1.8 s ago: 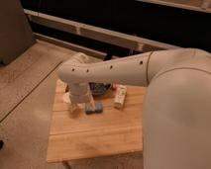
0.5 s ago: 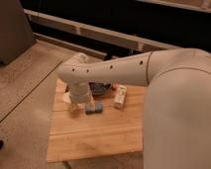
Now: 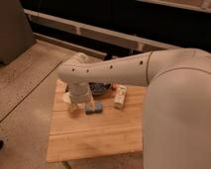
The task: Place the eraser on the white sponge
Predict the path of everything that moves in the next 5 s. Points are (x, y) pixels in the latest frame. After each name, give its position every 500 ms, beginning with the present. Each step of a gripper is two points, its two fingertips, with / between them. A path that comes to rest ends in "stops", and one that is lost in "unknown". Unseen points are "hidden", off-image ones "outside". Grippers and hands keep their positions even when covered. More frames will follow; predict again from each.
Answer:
robot's right gripper: (73, 111)/(94, 109) (73, 111)/(94, 109) (69, 97)/(90, 93) (67, 95)/(88, 91) (79, 84)/(99, 80) (83, 75)/(101, 71) (73, 76)/(89, 72) (72, 74)/(89, 70) (65, 72)/(80, 67) (59, 77)/(74, 73) (60, 80)/(75, 79)

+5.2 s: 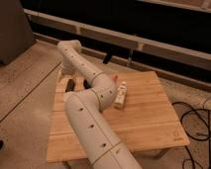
black rectangular eraser: (71, 85) (71, 85) (71, 85) (69, 85) (69, 84) (69, 77) (73, 61) (77, 58) (81, 58) (90, 62) (90, 61)
robot's right gripper: (60, 84)/(76, 83) (61, 91)/(76, 91) (66, 92)/(77, 92) (70, 90)/(71, 90) (70, 89)/(71, 89) (70, 82)/(71, 82) (75, 65)/(76, 65) (79, 62)/(80, 61) (80, 62)/(81, 62) (90, 66)/(91, 66) (90, 65)/(91, 65)

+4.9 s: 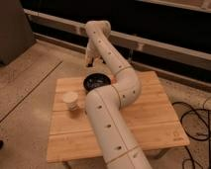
black rectangular eraser: (91, 61) (85, 60) (81, 65) (80, 70) (75, 67) (71, 63) (67, 59) (70, 62) (78, 71) (75, 72) (69, 71)
robot's right gripper: (91, 66)/(93, 66) (86, 65)/(88, 65) (83, 69)/(84, 68) (80, 74)/(81, 74) (77, 74)/(78, 73) (72, 66)/(73, 66) (69, 64)/(71, 64) (72, 66)/(74, 66) (82, 77)/(84, 77) (76, 75)/(77, 75) (72, 75)/(74, 75)

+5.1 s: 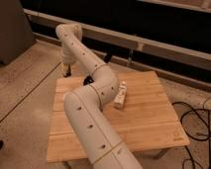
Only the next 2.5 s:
black rectangular eraser: (68, 71) (67, 74) (65, 77) (71, 84) hidden (92, 99)
robot's right gripper: (71, 75)/(72, 75) (61, 75)/(62, 74) (50, 75)/(51, 75) (70, 88)/(71, 87) (88, 102)/(89, 102) (90, 102)/(91, 102)

